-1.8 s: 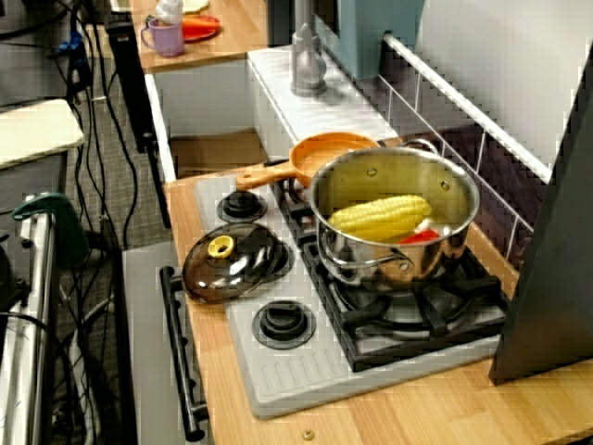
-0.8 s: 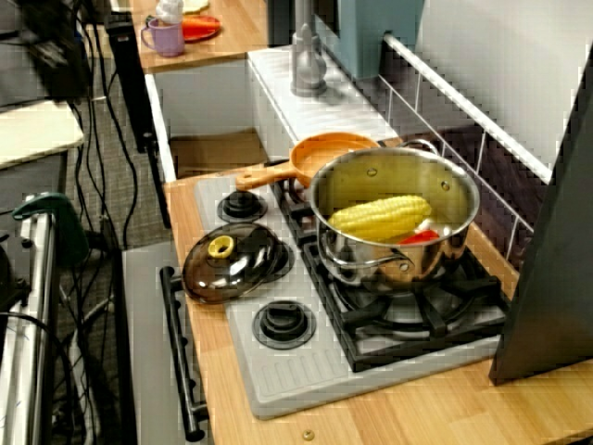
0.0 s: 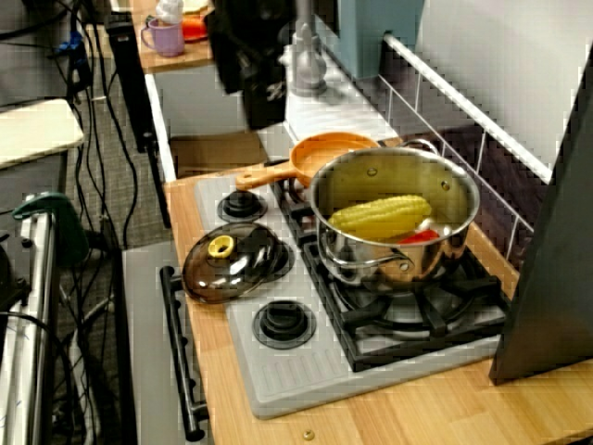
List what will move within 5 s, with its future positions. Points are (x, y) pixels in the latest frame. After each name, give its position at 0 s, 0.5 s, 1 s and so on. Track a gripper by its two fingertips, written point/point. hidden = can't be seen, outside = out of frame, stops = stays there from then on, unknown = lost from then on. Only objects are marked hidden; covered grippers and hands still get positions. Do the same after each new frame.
black robot gripper: (230, 90)/(265, 126) (286, 100)/(323, 139) (323, 140)/(362, 181) (331, 155)/(370, 194) (339, 170)/(379, 208) (343, 167)/(382, 203) (348, 154)/(388, 188) (355, 149)/(395, 182) (362, 146)/(402, 178) (365, 154)/(406, 187) (367, 172)/(407, 205)

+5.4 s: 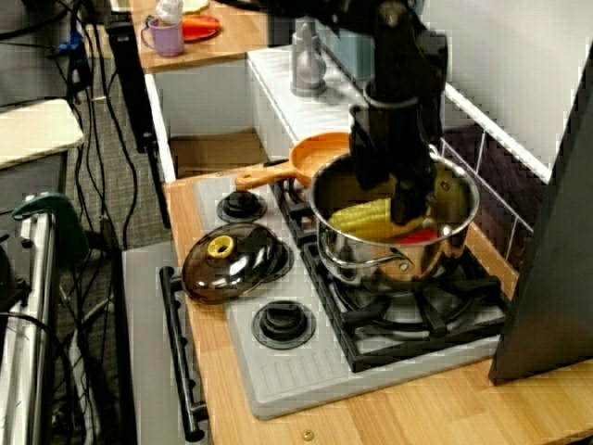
yellow corn cob: (380, 219) (392, 209) (404, 199) (386, 196) (368, 193) (361, 178) (362, 146) (360, 103) (340, 74) (308, 60) (290, 64)
steel pot: (394, 217) (405, 211) (417, 206) (402, 206) (388, 206) (382, 206) stops
red chili pepper: (416, 240) hidden hidden hidden (409, 225) stops
black robot gripper: (369, 185)/(408, 221) (379, 189)/(417, 221) (389, 193)/(426, 221) (374, 191)/(408, 218) (360, 188)/(389, 215) (353, 173)/(383, 200) (353, 140)/(385, 168) (350, 95)/(386, 122) (326, 68)/(363, 93) (295, 55)/(330, 77) (278, 56)/(311, 79)

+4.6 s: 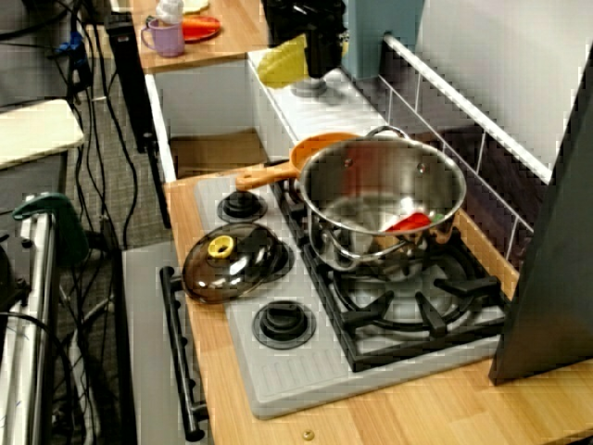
yellow corn cob: (302, 57) (287, 65) (288, 74) (294, 96) (299, 114) (304, 126) (314, 144) (320, 149) stops
black robot gripper: (288, 52)/(323, 74) (276, 57)/(308, 80) (277, 67)/(309, 91) (284, 91)/(314, 114) (290, 109)/(319, 132) (294, 121)/(324, 144) (293, 122)/(330, 148) (292, 119)/(329, 145) (296, 112)/(333, 138) (300, 105)/(336, 129) (305, 89)/(335, 113)

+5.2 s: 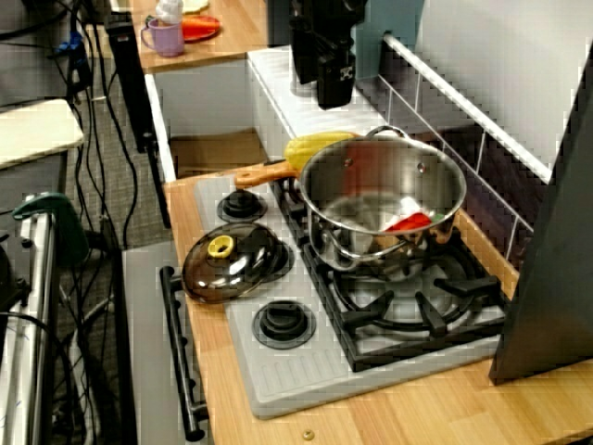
steel pot: (382, 206) (382, 206) (382, 206) (382, 206) (382, 206) (382, 206) (382, 206) (382, 206) (388, 211) (401, 223) (406, 230)
red chili pepper: (409, 225) (409, 225) (409, 225) (409, 225) (409, 225) (409, 225) (409, 225) (409, 225) (415, 231) (429, 242) (434, 249)
black robot gripper: (307, 82)/(335, 107) (306, 97)/(327, 127) (303, 106)/(314, 135) (301, 107)/(305, 136) (307, 97)/(316, 125) (314, 93)/(325, 119) (320, 92)/(331, 118) (323, 108)/(333, 135) (329, 127)/(339, 156) (337, 147)/(346, 178) (335, 154)/(344, 186)

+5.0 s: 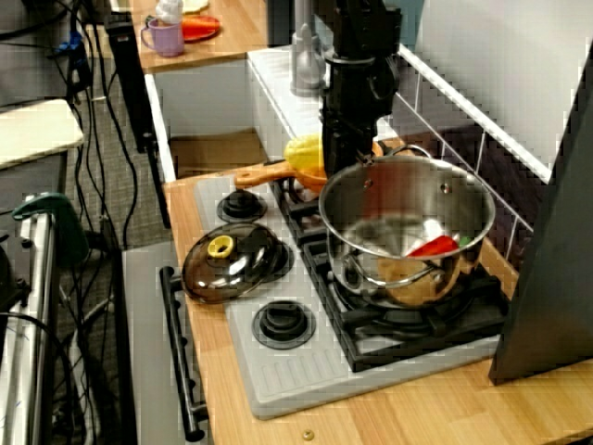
black robot gripper: (335, 154)/(344, 186) (327, 148)/(340, 179) (320, 130)/(341, 156) (313, 112)/(341, 133) (311, 111)/(342, 135) (311, 120)/(344, 150) (315, 148)/(350, 184) (329, 164)/(366, 202) (350, 172)/(389, 209) (367, 182)/(408, 218) (371, 200)/(411, 236)

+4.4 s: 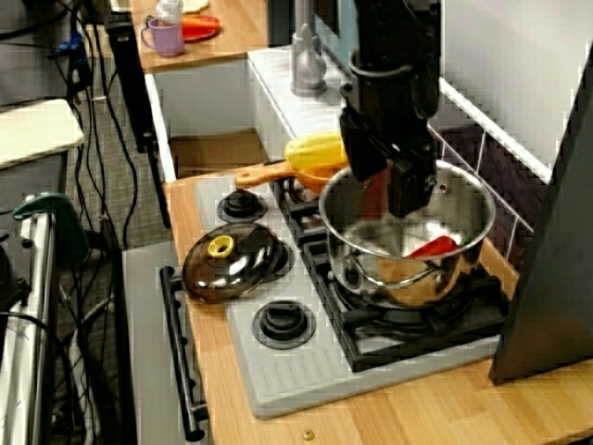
black robot gripper: (366, 178)/(408, 214) (370, 196)/(411, 232) (374, 214)/(414, 250) (368, 235)/(407, 267) (364, 241)/(403, 270) (363, 244)/(401, 272) (370, 239)/(409, 265) (380, 232)/(420, 256) (388, 230)/(429, 253) (389, 237)/(430, 260) (385, 248)/(424, 269)

